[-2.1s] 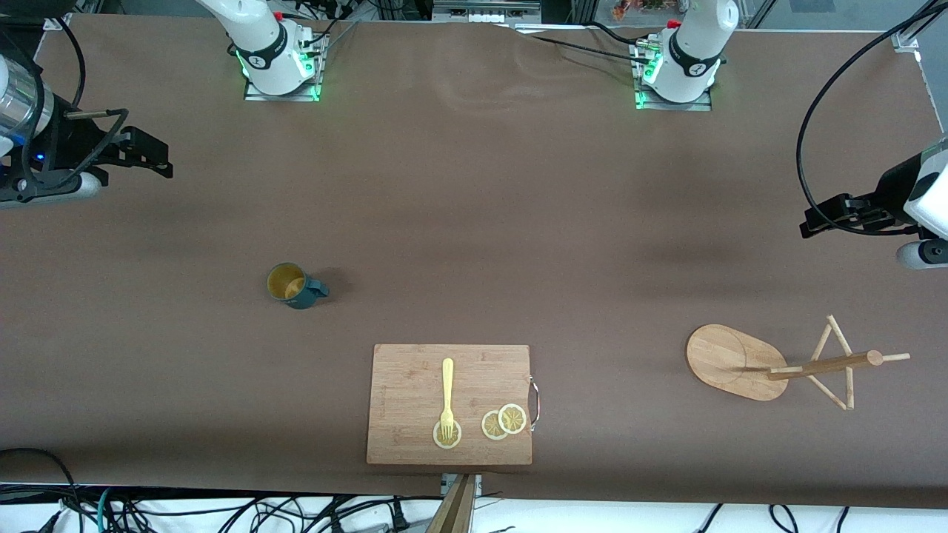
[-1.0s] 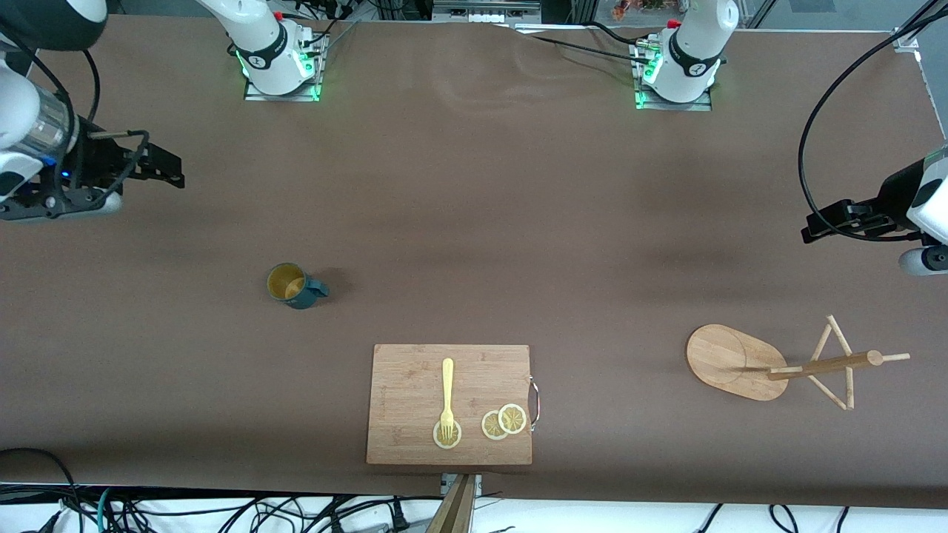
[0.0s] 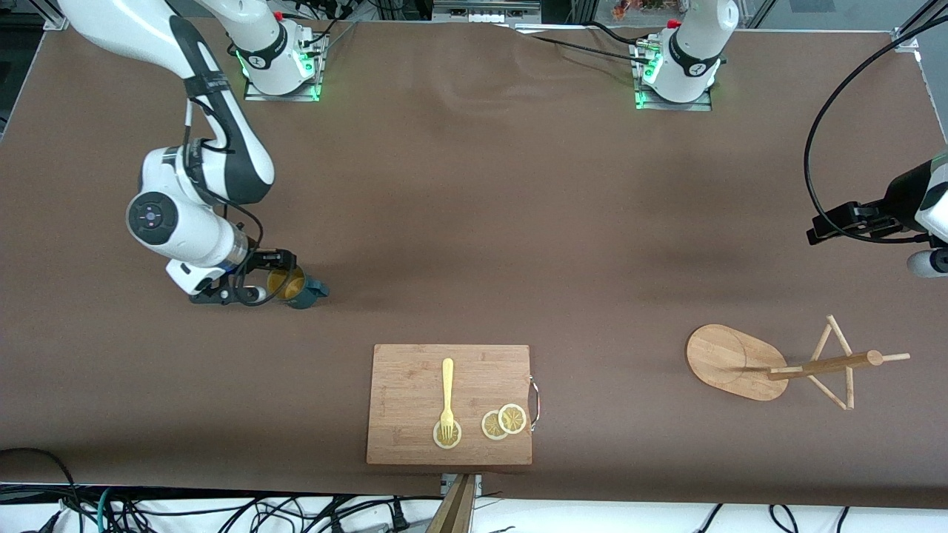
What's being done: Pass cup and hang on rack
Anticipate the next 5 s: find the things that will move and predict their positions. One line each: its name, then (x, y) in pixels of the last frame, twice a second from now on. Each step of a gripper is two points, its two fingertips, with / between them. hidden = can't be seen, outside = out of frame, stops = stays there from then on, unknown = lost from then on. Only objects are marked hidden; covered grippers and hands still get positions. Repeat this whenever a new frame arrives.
teal mug with yellow interior: (295, 286) (295, 286) (295, 286) (298, 287) (304, 290) (345, 288) (478, 254) (554, 227) stops
robot's left gripper: (811, 237)/(867, 232) (809, 239)/(865, 234) (808, 240)/(863, 235) (806, 241)/(861, 236) (808, 242)/(863, 236) (808, 241)/(863, 236) (801, 240)/(856, 235) (846, 210)/(905, 206) (809, 173)/(848, 210) (745, 181)/(752, 227) (682, 195)/(681, 238)
robot's right gripper: (248, 269)/(288, 268) (254, 268)/(293, 268) (248, 275)/(287, 275) (257, 284)/(291, 285) (273, 288)/(281, 288) (317, 288)/(318, 288) (449, 255)/(451, 255) (532, 223)/(534, 223) (531, 224)/(538, 223) (494, 223)/(516, 222) (297, 272)/(348, 274)

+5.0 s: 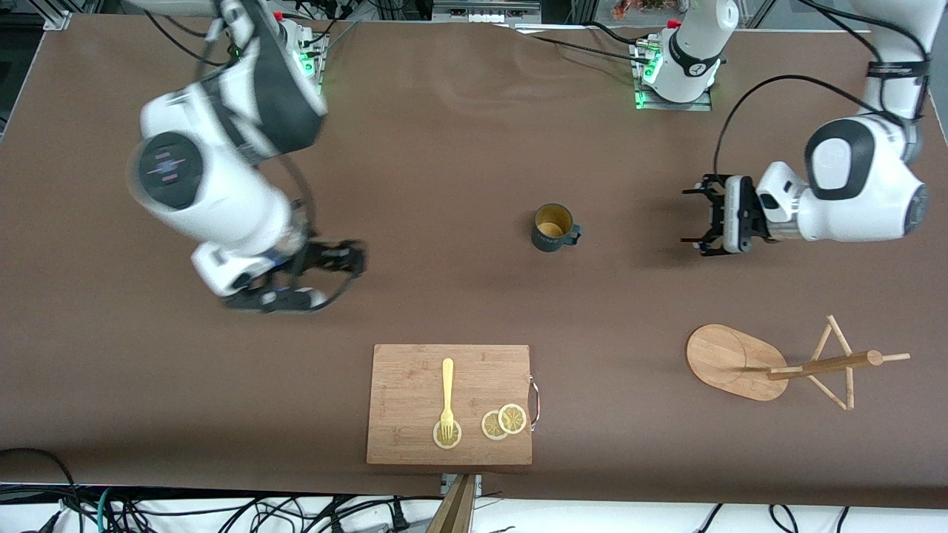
teal mug with yellow interior: (554, 227) (554, 227) (554, 227) (554, 227) (554, 227) (553, 227) (565, 233) (594, 245) (672, 235) (748, 229) (791, 244)
robot's left gripper: (685, 195)/(684, 238) (631, 198)/(628, 237) (603, 208)/(601, 243) (581, 213)/(581, 247) (574, 215)/(572, 250) (569, 216)/(568, 247) (567, 230)/(567, 239) (606, 231)/(607, 240) (681, 210)/(678, 215) (758, 197)/(752, 199) (799, 212)/(791, 212)
robot's right gripper: (305, 269)/(356, 271) (185, 239)/(240, 239) (134, 190)/(187, 191) (132, 196)/(185, 198) (143, 209)/(195, 211) (107, 195)/(158, 201) (95, 192)/(148, 196) (97, 198)/(150, 194) (90, 195)/(144, 194) (92, 201)/(148, 199) (140, 218)/(194, 212)

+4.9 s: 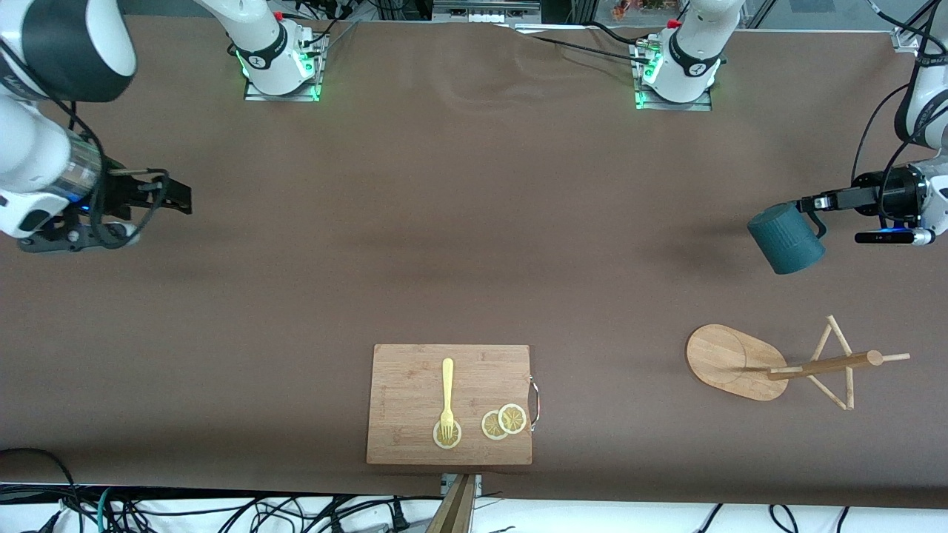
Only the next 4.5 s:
teal mug with yellow interior: (788, 238) (804, 270) (813, 286) (817, 302) (822, 316) (821, 327) stops
robot's left gripper: (798, 206)/(790, 207) (814, 238)/(804, 239) (821, 259)/(811, 260) (825, 269)/(814, 269) (830, 284)/(819, 284) (848, 287)/(822, 287) (858, 256)/(816, 256) (859, 197)/(843, 202) (840, 197)/(875, 213) (858, 220)/(922, 232)

